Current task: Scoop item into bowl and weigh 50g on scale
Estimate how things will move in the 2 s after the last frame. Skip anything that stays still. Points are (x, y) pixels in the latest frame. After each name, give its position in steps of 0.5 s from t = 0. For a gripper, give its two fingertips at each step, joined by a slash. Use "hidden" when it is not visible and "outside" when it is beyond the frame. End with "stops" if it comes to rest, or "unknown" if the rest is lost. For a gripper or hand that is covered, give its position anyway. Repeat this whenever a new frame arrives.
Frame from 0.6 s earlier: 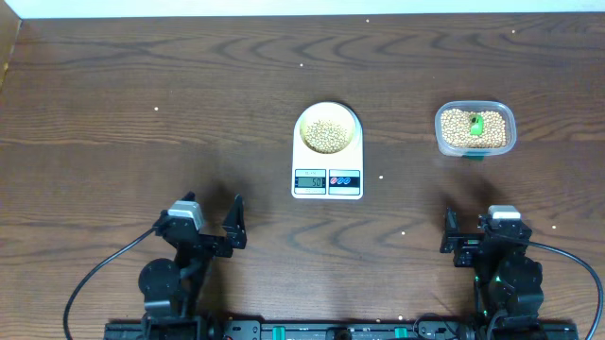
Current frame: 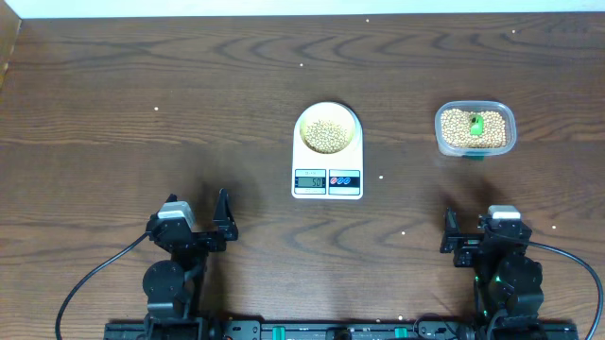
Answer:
robot's left gripper: (177, 194)/(223, 192) (188, 193)/(209, 192) (175, 194)/(222, 191) stops

